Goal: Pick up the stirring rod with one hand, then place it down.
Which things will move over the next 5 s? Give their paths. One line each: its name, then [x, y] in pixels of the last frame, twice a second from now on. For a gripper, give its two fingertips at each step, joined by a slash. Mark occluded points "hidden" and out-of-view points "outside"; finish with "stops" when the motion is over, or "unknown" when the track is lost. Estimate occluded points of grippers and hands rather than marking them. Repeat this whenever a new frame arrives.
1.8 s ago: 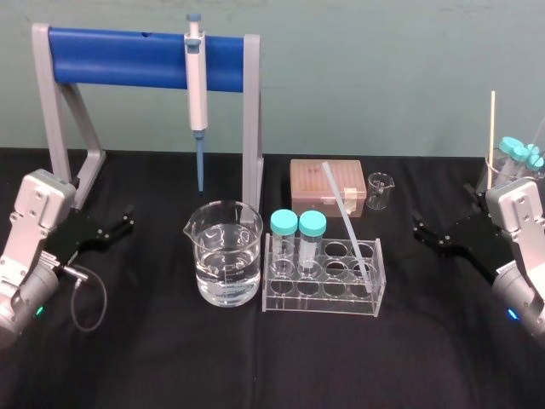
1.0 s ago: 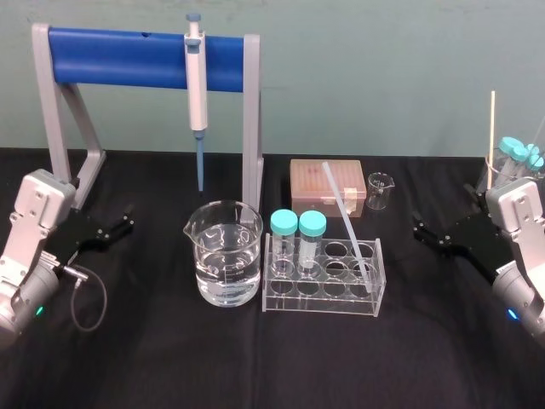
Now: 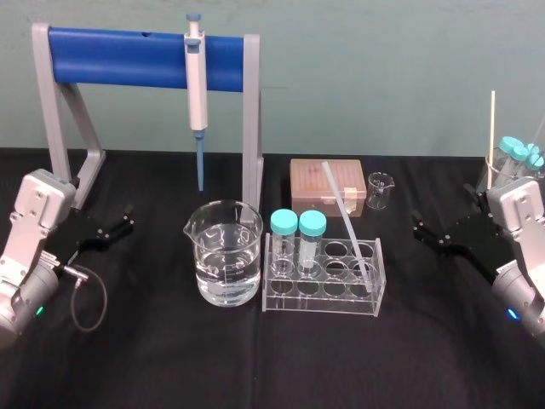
translucent white stirring rod: [347, 228] [347, 228] [347, 228] [347, 228] [347, 228] [347, 228] [347, 228] [350, 226] [354, 224] [358, 208] [365, 170]
robot's right gripper: [412, 211]/[460, 188] [411, 167]/[455, 164] [361, 161]/[400, 151] [332, 180]/[368, 163] [315, 186]/[350, 166] [310, 189]/[345, 168] [312, 187]/[345, 168] [319, 182]/[337, 172] [329, 179]/[333, 177] [331, 167]/[335, 165] [339, 136]/[343, 134]

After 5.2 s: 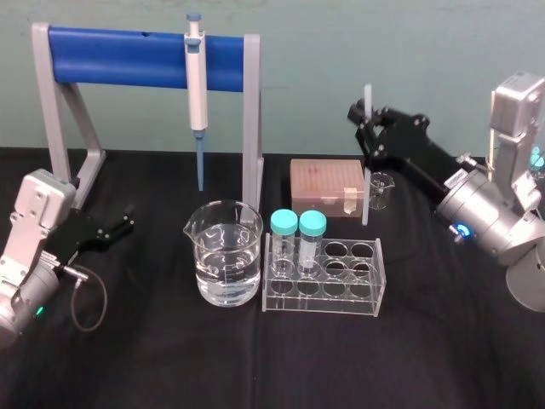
translucent white stirring rod: [367, 155] [371, 146] [376, 137] [377, 131] [374, 132] [371, 133] [368, 134] [367, 136] [363, 142] [352, 167] [355, 179]
robot's right gripper: [350, 103]/[354, 100] [365, 74]/[369, 71] [366, 79]/[370, 76] [363, 79]/[367, 77] [359, 80]/[363, 78] [356, 82]/[360, 80] [353, 83]/[357, 80] [353, 83]/[357, 80] [352, 84]/[356, 81] [329, 122]/[332, 120] [336, 129]/[340, 127]

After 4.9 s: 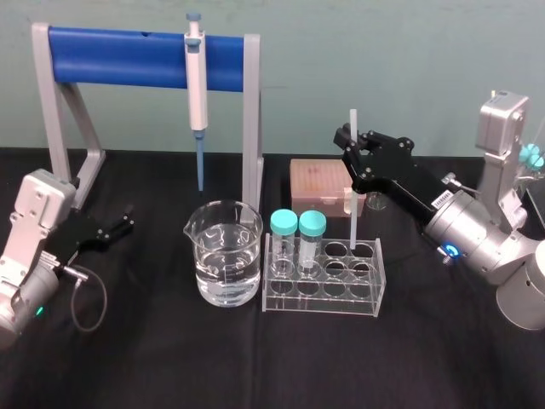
translucent white stirring rod: [354, 179] [359, 180] [360, 186] [361, 192] [360, 199] [359, 206] [358, 214] [357, 217] [353, 221] [347, 228] [347, 228]
robot's right gripper: [334, 131]/[338, 129] [340, 131]/[344, 129] [342, 141]/[346, 139] [343, 146]/[347, 144] [343, 150]/[347, 148] [342, 160]/[346, 158] [341, 165]/[345, 163] [339, 170]/[342, 168] [332, 170]/[346, 163] [321, 175]/[354, 158] [336, 151]/[379, 132]

